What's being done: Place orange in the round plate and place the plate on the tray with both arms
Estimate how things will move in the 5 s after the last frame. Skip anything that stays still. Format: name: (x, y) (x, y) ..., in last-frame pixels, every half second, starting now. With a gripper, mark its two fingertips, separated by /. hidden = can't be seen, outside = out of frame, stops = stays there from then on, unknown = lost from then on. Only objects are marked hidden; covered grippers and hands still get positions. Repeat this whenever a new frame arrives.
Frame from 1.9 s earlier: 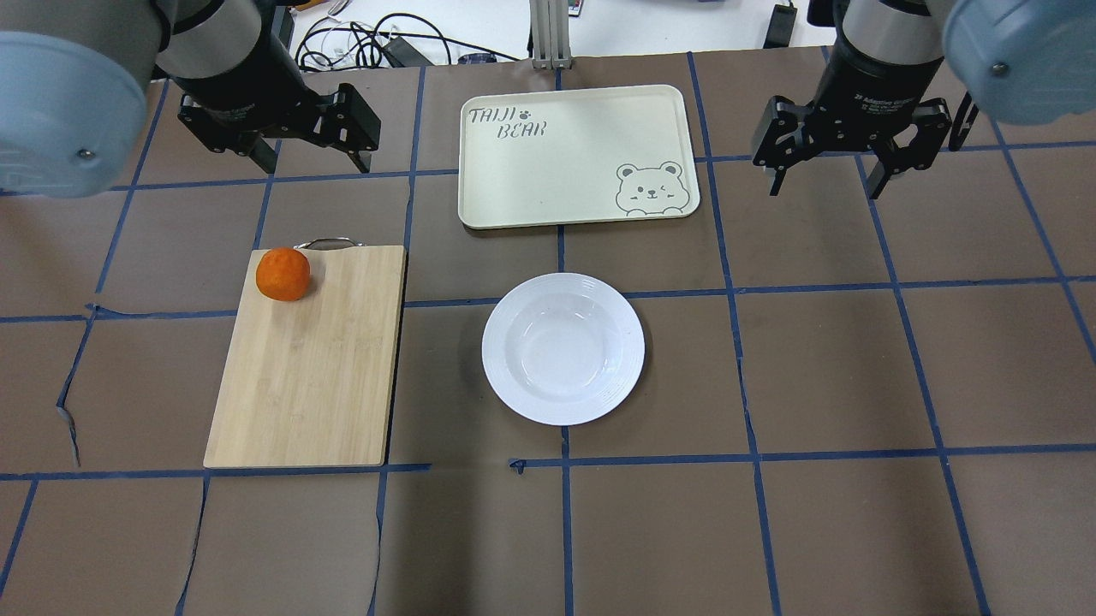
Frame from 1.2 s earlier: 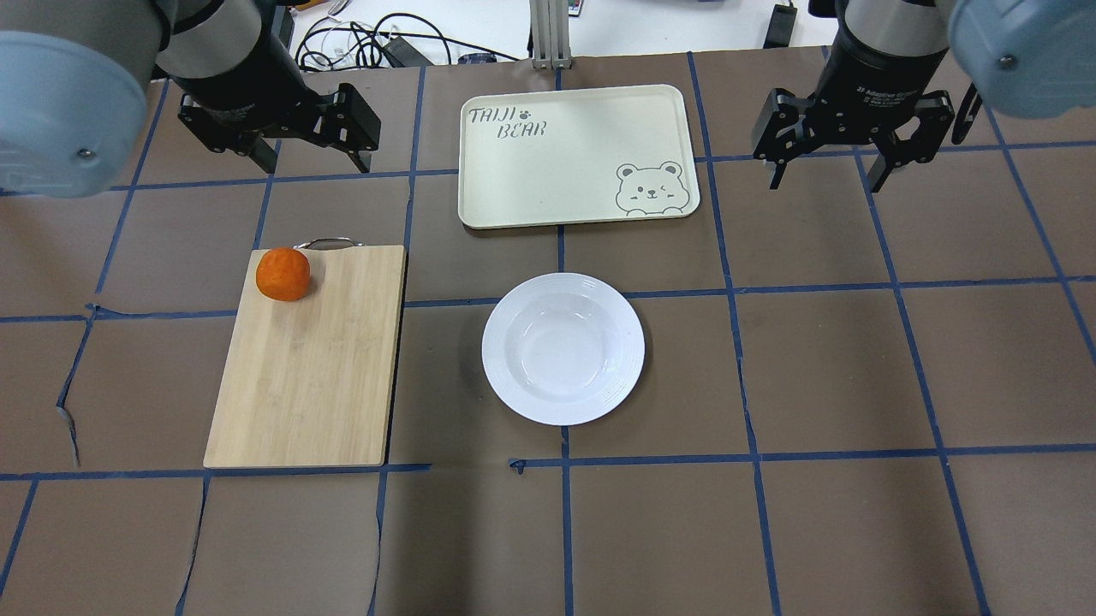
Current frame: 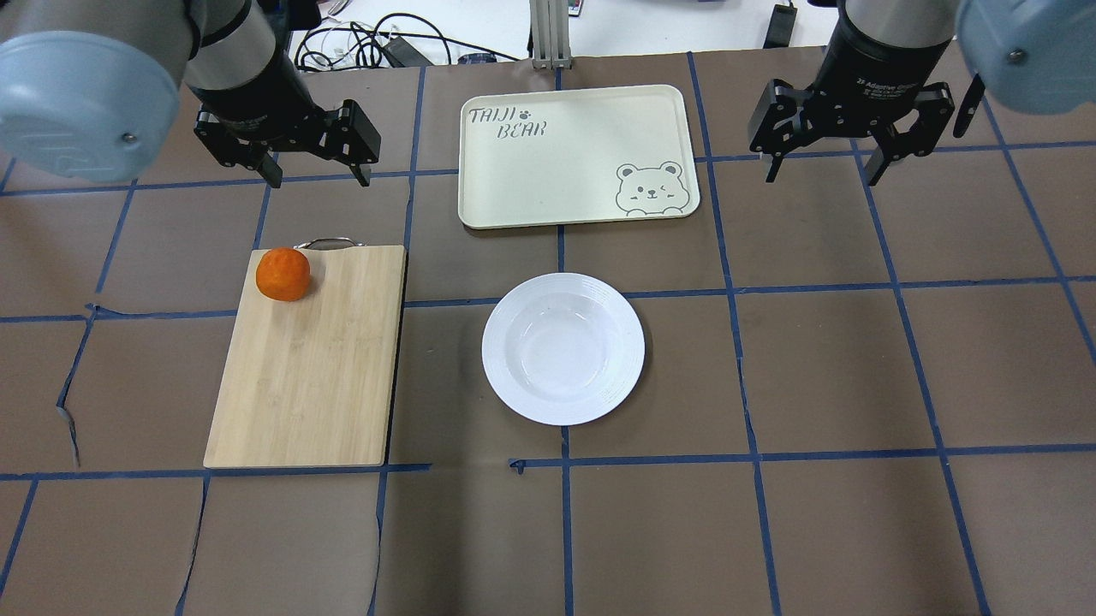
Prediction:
orange: (283, 274) (283, 274) (283, 274) (283, 274) (295, 267) (384, 283) (523, 316) (550, 339) stops
robot's left gripper: (282, 182)/(363, 179) (276, 224)/(346, 218) (252, 260)/(317, 262) (251, 268)/(313, 272) (269, 265)/(313, 269) (350, 263)/(397, 268) (500, 310)/(550, 310) (535, 335)/(583, 334) (473, 264)/(547, 257) (416, 228)/(508, 220) (325, 205)/(415, 197)
robot's right gripper: (773, 175)/(864, 179) (770, 179)/(860, 183) (768, 185)/(857, 189) (768, 182)/(858, 186) (768, 179)/(857, 183) (768, 184)/(857, 188) (765, 186)/(854, 190) (764, 187)/(851, 191) (763, 193)/(848, 197) (745, 210)/(826, 216) (690, 229)/(757, 242)

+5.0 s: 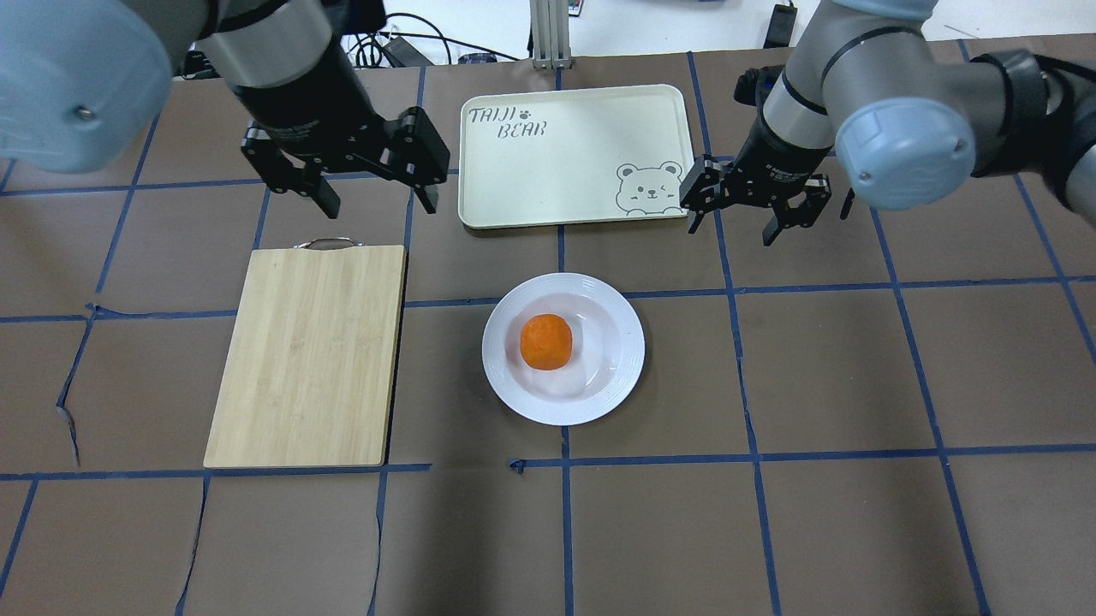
orange: (546, 341) (546, 341) (546, 341) (546, 341) (544, 341) (542, 336) (534, 304) (519, 259) (520, 215) (541, 178) (561, 156)
white round plate: (563, 347) (563, 347) (563, 347) (563, 347) (560, 348) (556, 345) (555, 318) (546, 273) (536, 223) (537, 173) (545, 144)
robot's left gripper: (337, 210)/(427, 204) (268, 180)/(357, 170) (249, 174)/(338, 165) (245, 192)/(336, 182) (247, 197)/(338, 188) (249, 196)/(340, 185) stops
robot's right gripper: (695, 227)/(764, 238) (644, 256)/(700, 273) (614, 271)/(664, 290) (595, 294)/(641, 311) (586, 315)/(624, 326) (595, 323)/(613, 328) (600, 305)/(604, 306) (592, 273)/(596, 274) (583, 206)/(586, 207) (581, 148)/(585, 149) (588, 141)/(591, 143)

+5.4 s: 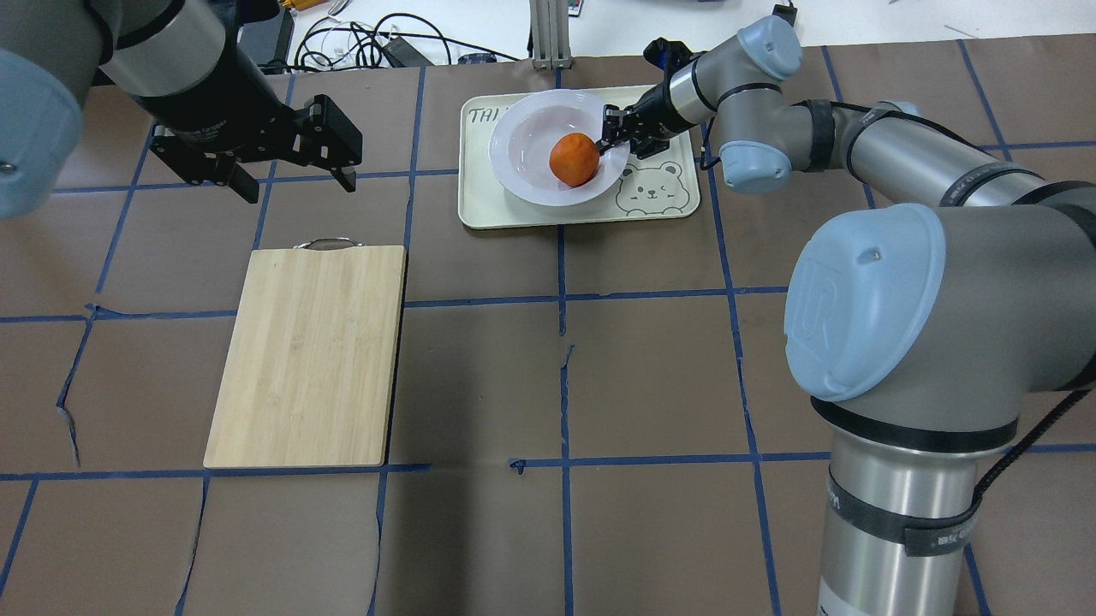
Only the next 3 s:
robot's right gripper: (600, 146)/(603, 147) (604, 144)/(620, 151) (624, 115)/(668, 135) (671, 116)/(730, 137) (729, 140)/(805, 154) (745, 173)/(828, 184) (750, 173)/(840, 182)

